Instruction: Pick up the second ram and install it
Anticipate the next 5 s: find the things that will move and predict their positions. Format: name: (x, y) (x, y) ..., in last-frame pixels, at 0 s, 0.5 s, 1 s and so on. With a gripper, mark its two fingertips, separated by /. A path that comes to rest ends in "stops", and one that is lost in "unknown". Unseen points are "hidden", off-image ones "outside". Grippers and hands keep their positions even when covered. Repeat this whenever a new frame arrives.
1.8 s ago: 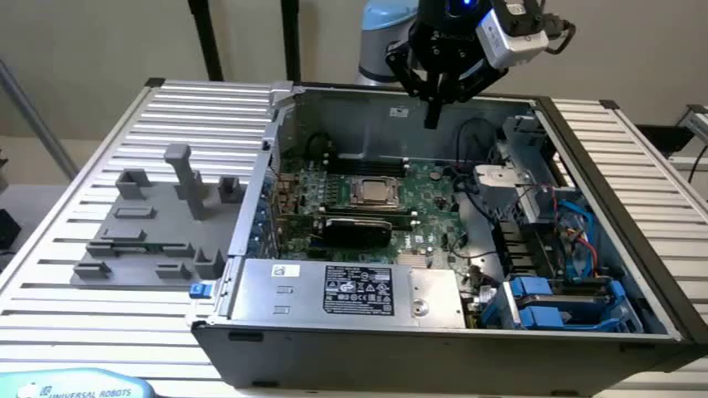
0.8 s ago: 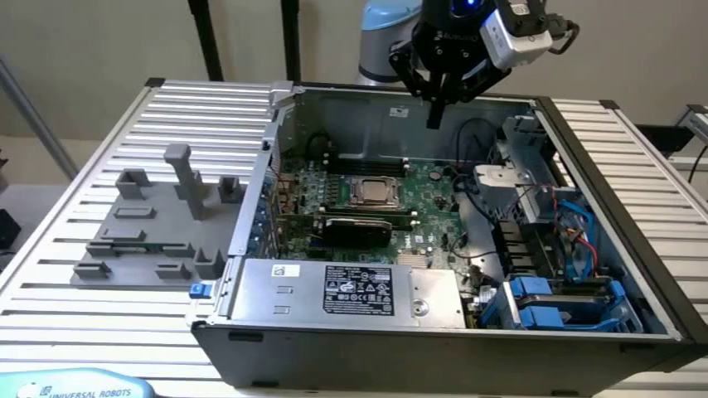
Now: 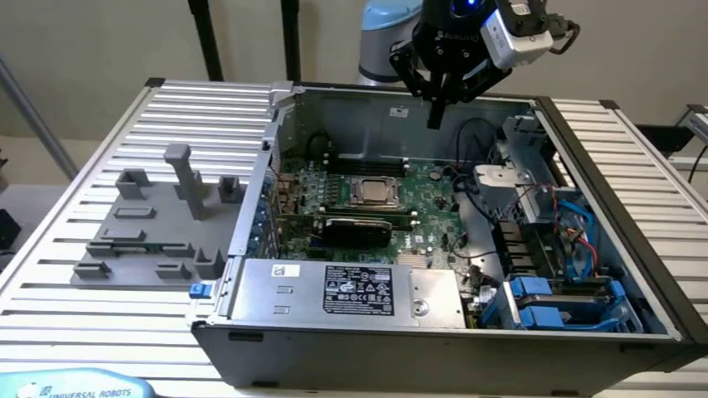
gripper: (433, 123)/(433, 123) (432, 123)/(431, 123) (415, 123)/(415, 123) (397, 124)/(396, 124) (378, 124)/(378, 124) (360, 125)/(359, 125) (340, 126)/(340, 126) (321, 127)/(321, 126) (302, 127)/(301, 127) (282, 127)/(282, 127) (262, 128)/(262, 128)

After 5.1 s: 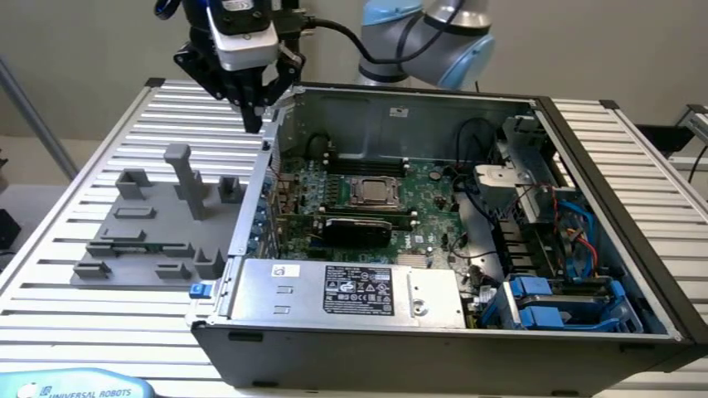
gripper: (258, 128)/(258, 128) (239, 129)/(238, 129) (219, 131)/(218, 130) (200, 133)/(199, 133) (181, 137)/(180, 137) (163, 140)/(162, 140) (145, 144)/(144, 144) (127, 149)/(127, 149) (110, 153)/(110, 153) (100, 155)/(99, 155) (96, 155)/(95, 155)

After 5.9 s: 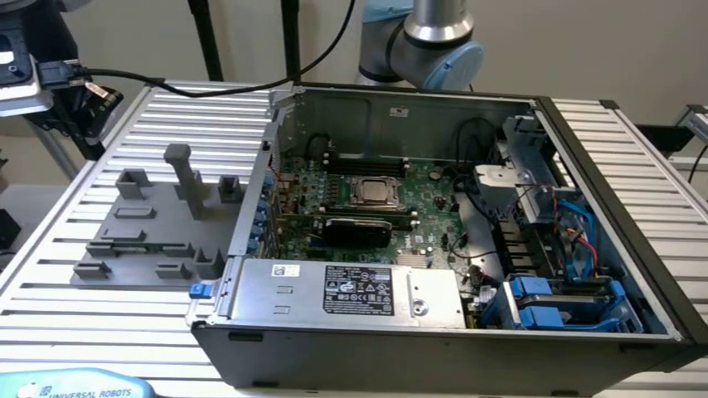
gripper: (96, 155)/(95, 155) (96, 155)/(95, 155) (96, 155)/(96, 155) (96, 156)/(95, 156) (96, 158)/(96, 158) (96, 160)/(96, 160) (97, 161)/(96, 162) (97, 163)/(97, 164) (98, 165)/(97, 166) stops

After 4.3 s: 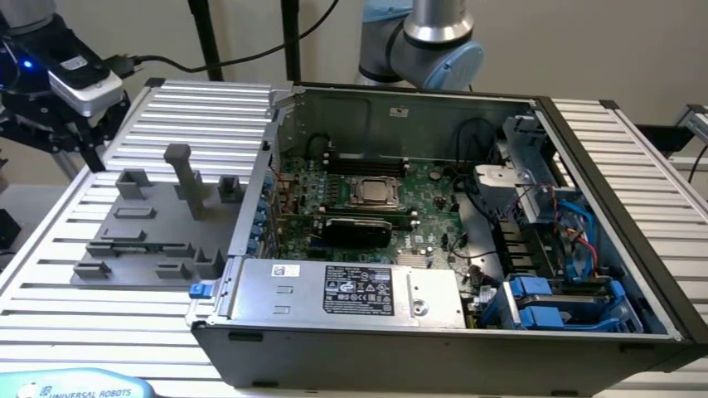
gripper: (98, 167)/(98, 167) (99, 169)/(98, 169) (100, 171)/(99, 171) (101, 174)/(100, 174) (102, 177)/(102, 177) (105, 180)/(105, 180) (108, 183)/(107, 183) (110, 186)/(110, 186) (113, 189)/(113, 189) (115, 192)/(115, 193) (118, 197)/(118, 197)

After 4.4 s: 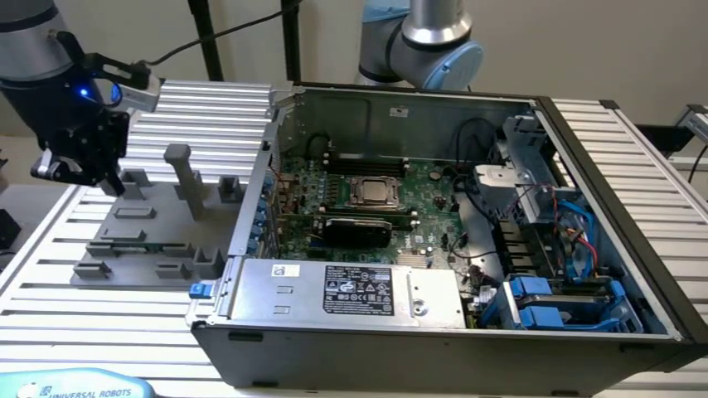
gripper: (115, 192)/(115, 192) (117, 196)/(117, 196) (120, 200)/(120, 201) (127, 205)/(127, 205) (133, 210)/(133, 211) (133, 217)/(133, 217) (135, 218)/(133, 221) (137, 221)/(131, 232) (140, 224)/(132, 239) (142, 228)/(134, 243) (145, 231)/(137, 247)

